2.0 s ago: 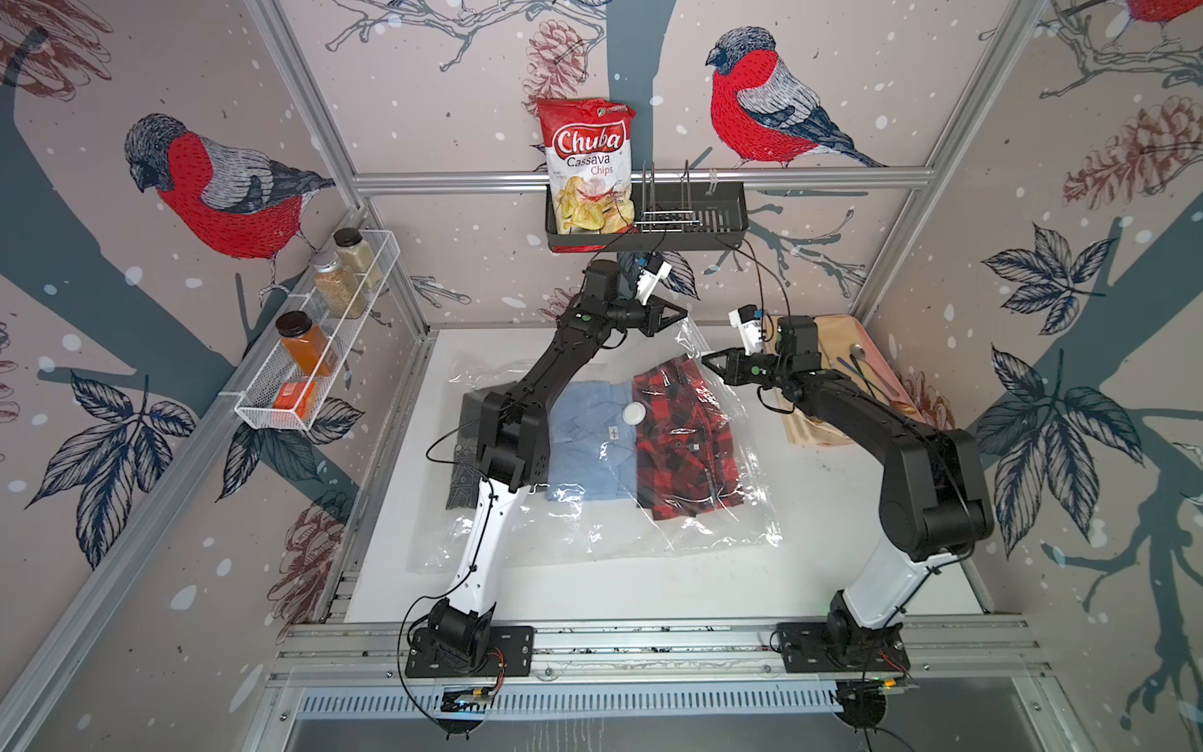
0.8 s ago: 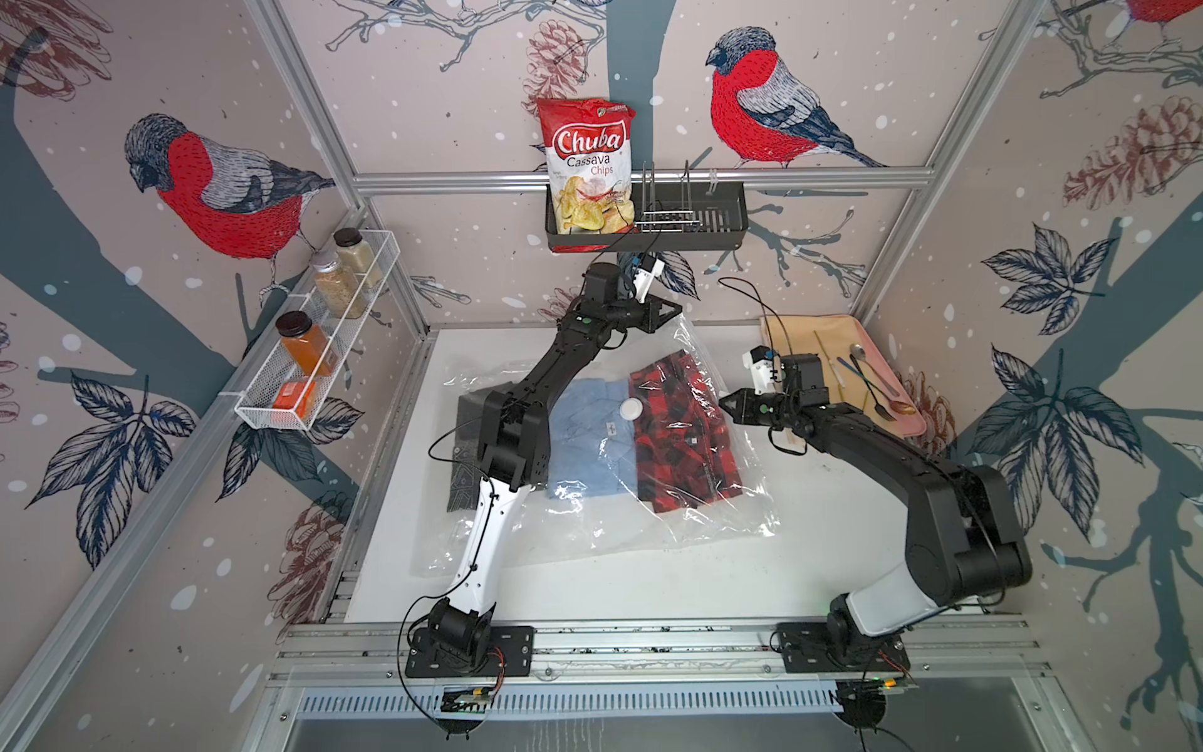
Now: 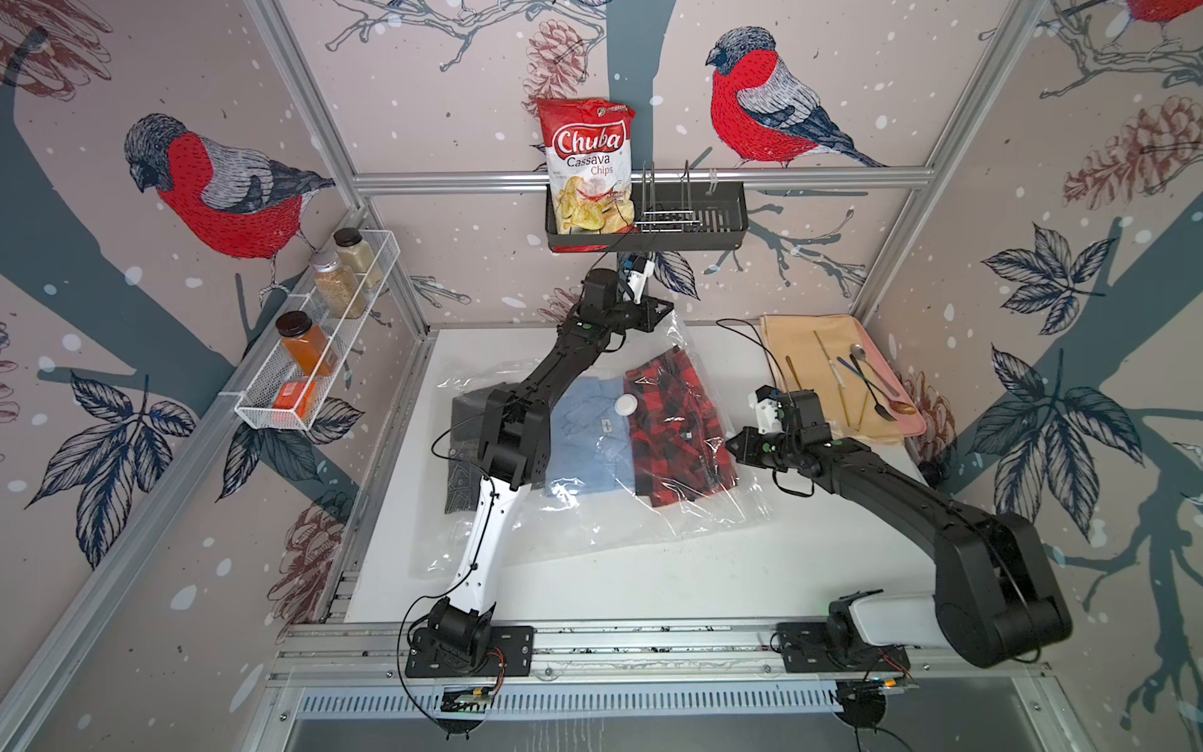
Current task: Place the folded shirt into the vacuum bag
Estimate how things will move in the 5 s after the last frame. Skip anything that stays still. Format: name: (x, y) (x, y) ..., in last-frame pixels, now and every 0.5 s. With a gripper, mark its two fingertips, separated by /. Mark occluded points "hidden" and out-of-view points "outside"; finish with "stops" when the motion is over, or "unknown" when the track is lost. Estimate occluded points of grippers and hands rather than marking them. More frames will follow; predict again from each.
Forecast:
clear vacuum bag: (588, 451) (579, 446) (578, 447) (577, 448) (575, 450) (572, 451) (567, 450) stops
red plaid shirt: (677, 427) (667, 417) (666, 419) (665, 420) (663, 421) (661, 423) (656, 420) (654, 419) stops
light blue shirt: (585, 434) (579, 429) (578, 430) (577, 431) (575, 431) (572, 432) (568, 432) (566, 432) stops
dark grey shirt: (494, 449) (489, 449) (486, 450) (485, 452) (483, 453) (480, 455) (476, 458) (474, 459) stops
robot's left gripper: (669, 303)/(670, 303) (657, 296)/(658, 296) (657, 302)/(657, 302) (659, 307)/(660, 307) (644, 309)/(645, 309) (635, 312)/(635, 313) (626, 311)/(626, 312) stops
robot's right gripper: (727, 448)/(729, 448) (731, 484)/(732, 484) (729, 490)/(731, 491) (744, 441)/(762, 448) (747, 437)/(764, 444) (736, 430)/(748, 435) (729, 443)/(742, 447) (732, 441)/(745, 445) (726, 444)/(729, 445) (718, 447)/(721, 447) (714, 459)/(717, 459)

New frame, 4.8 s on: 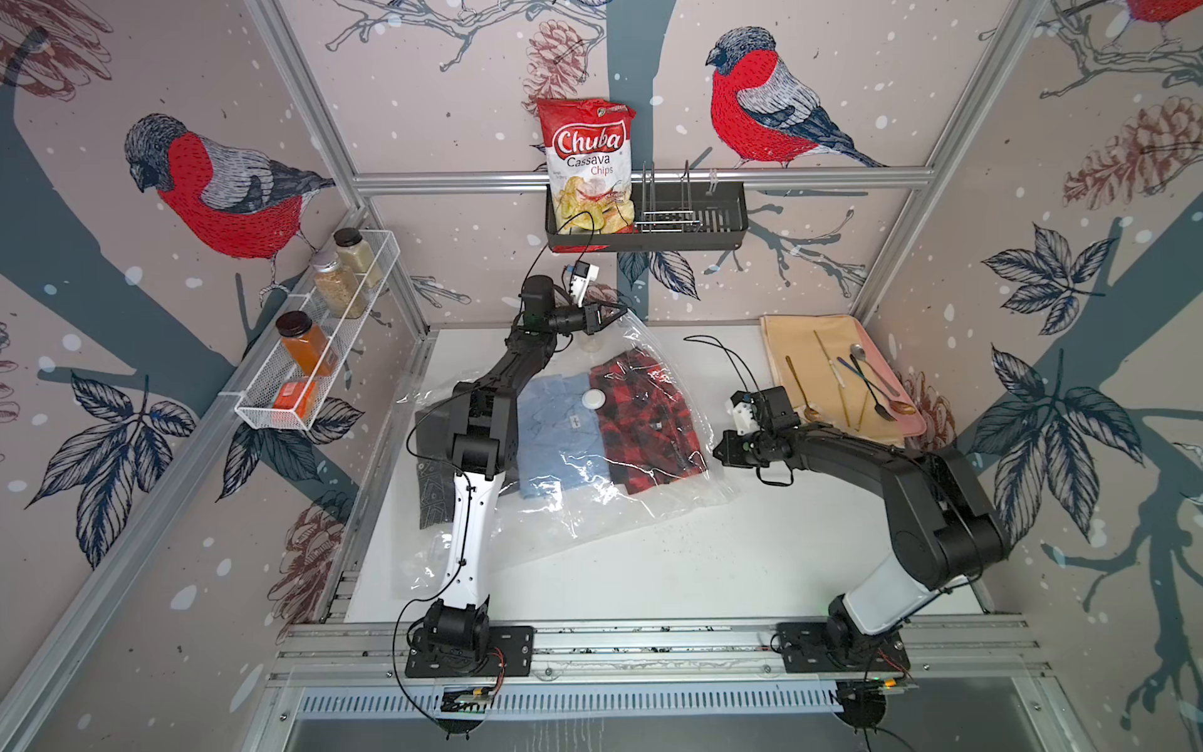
red plaid shirt: (647, 421) (645, 425) (644, 428) (643, 429) (643, 429) (643, 429) (643, 429) (643, 429) (644, 435) (646, 445) (649, 455)
robot's left gripper: (625, 308)/(626, 308) (625, 310)/(625, 310) (623, 312)/(623, 312) (621, 314)/(621, 314) (620, 315)/(620, 315) (620, 315)/(620, 315) (619, 315)/(620, 315) (619, 315)/(620, 315) (620, 316)/(620, 316) (638, 331)/(639, 331) (652, 329)/(667, 332)
robot's right gripper: (714, 454)/(717, 455) (714, 460)/(716, 461) (712, 464)/(715, 464) (711, 465)/(714, 465) (711, 471)/(714, 471) (710, 477)/(713, 477) (713, 485)/(717, 485) (714, 487)/(718, 487) (715, 490)/(718, 490) (719, 473)/(735, 476) (717, 448)/(734, 452)

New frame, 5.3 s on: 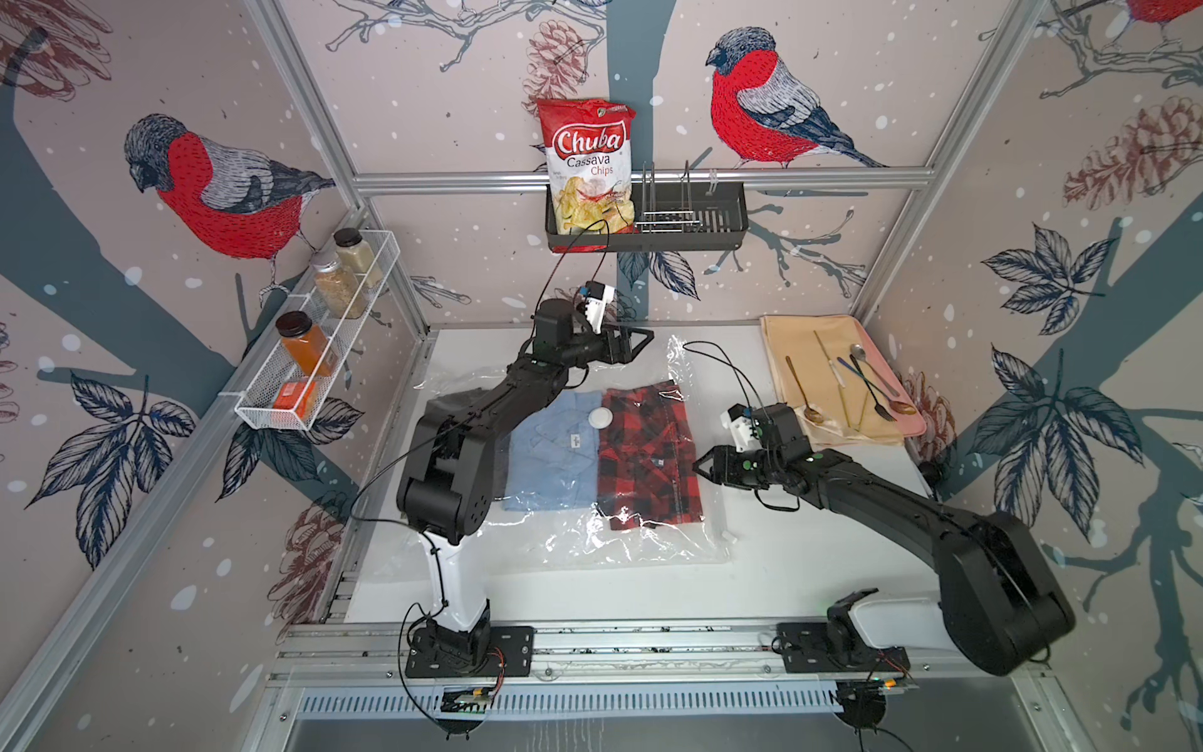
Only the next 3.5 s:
robot's left gripper: (628, 331)/(652, 335) (557, 386)/(596, 387) (500, 407)/(543, 400) (469, 420)/(512, 407) (457, 432)/(504, 422) (448, 432)/(494, 421) (450, 437)/(496, 427) (456, 426)/(503, 418)
robot's right gripper: (693, 467)/(709, 470) (712, 456)/(731, 462) (673, 396)/(687, 402) (694, 387)/(711, 399) (769, 379)/(809, 389) (823, 408)/(870, 426) (814, 418)/(861, 434) (808, 414)/(854, 427)

